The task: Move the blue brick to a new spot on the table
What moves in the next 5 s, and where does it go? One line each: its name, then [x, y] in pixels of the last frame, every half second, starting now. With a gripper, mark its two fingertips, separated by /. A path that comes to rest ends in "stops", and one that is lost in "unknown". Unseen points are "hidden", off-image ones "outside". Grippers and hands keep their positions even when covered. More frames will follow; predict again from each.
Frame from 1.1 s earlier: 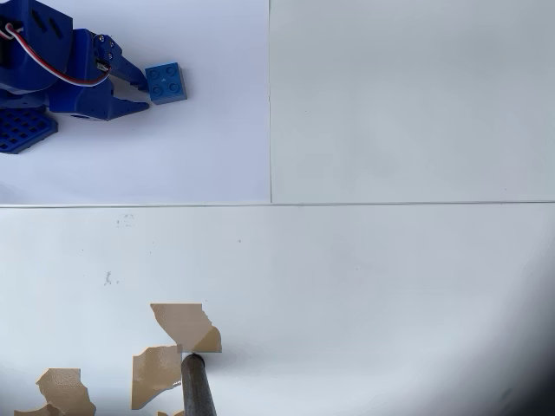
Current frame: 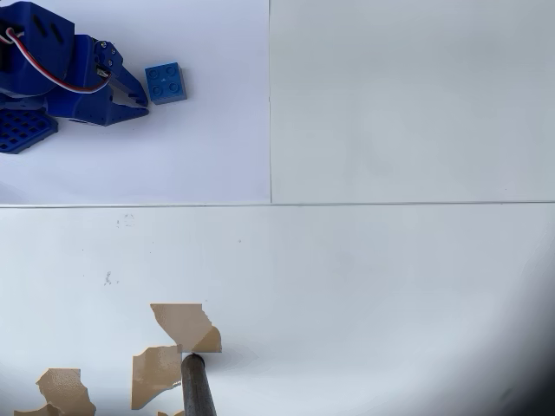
blue brick: [166, 83] [166, 83] [166, 83] [166, 83] [163, 83] [160, 83] [159, 85] [159, 85] [156, 78] [223, 67] [296, 72]
gripper: [147, 110]/[147, 110] [147, 116]/[148, 116] [128, 98]/[128, 94] [172, 88]/[176, 42] [169, 83]/[171, 33] [160, 88]/[161, 35] [157, 99]/[158, 43] [153, 103]/[152, 54] [152, 97]/[151, 76] [219, 83]/[223, 61] [289, 84]/[295, 63]

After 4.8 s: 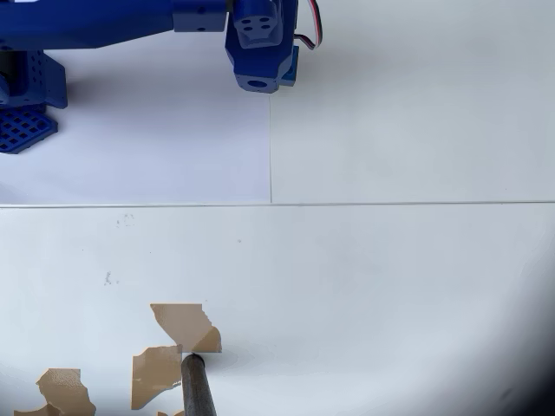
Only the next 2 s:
blue brick: [279, 65] [320, 83] hidden [324, 86] [324, 86]
gripper: [272, 79]/[277, 57] [311, 95]/[318, 75] [314, 108]/[328, 72] [247, 60]/[258, 23] [110, 76]/[110, 76]

